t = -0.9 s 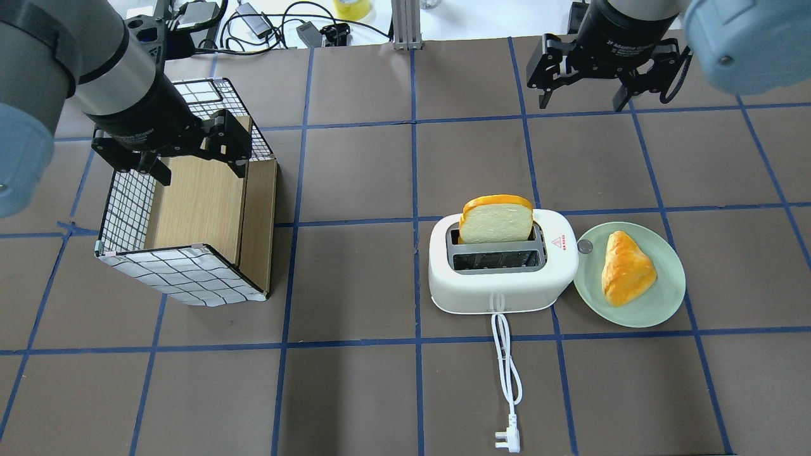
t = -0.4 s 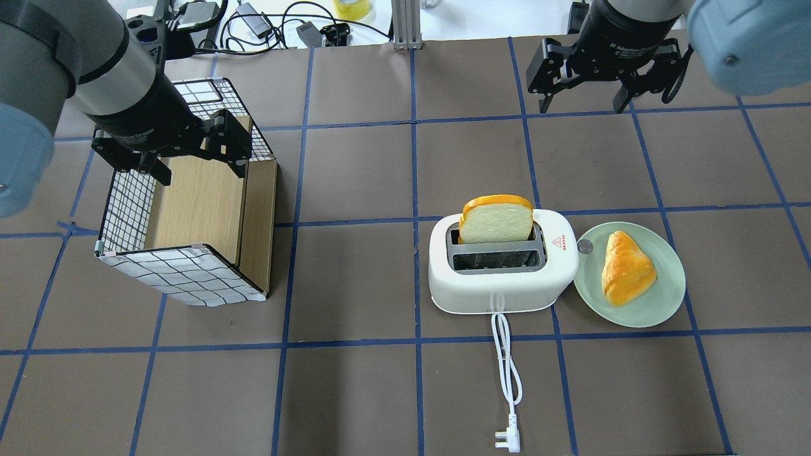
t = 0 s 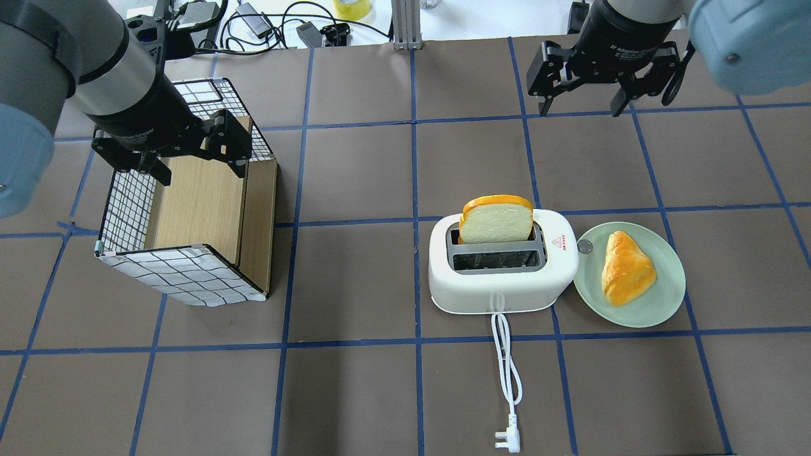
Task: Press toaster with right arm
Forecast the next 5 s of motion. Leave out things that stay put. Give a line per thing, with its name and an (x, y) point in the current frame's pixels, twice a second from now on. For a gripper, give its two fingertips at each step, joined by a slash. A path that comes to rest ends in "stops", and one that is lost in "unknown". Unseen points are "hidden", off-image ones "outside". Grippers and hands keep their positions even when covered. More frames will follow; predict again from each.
robot's right gripper: (546, 109)/(614, 110) (555, 113)/(619, 113) (560, 123)/(620, 124) (601, 153)/(604, 154) (613, 191)/(613, 191) (605, 230)/(605, 230) (596, 242)/(596, 242) (590, 245)/(590, 245) (588, 246)/(588, 246) (581, 258)/(581, 258) (583, 257)/(583, 257)

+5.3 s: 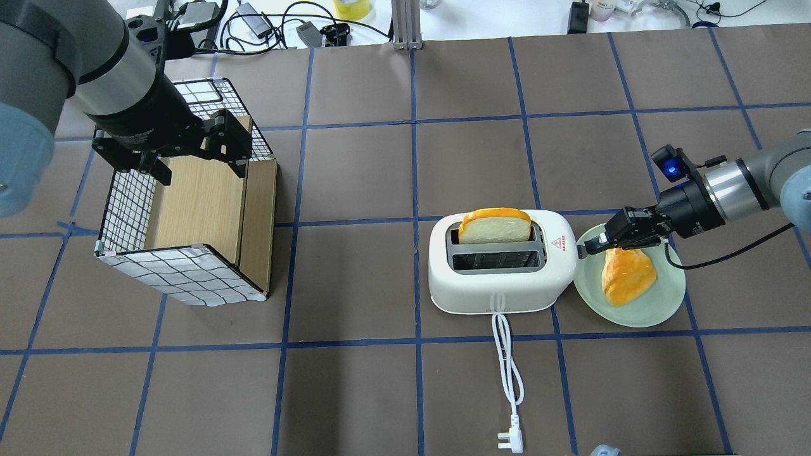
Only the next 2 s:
robot's right gripper: (590, 247)/(590, 248) (620, 215)/(620, 215) (625, 167)/(625, 167) (585, 147)/(591, 147) (568, 104)/(598, 105)

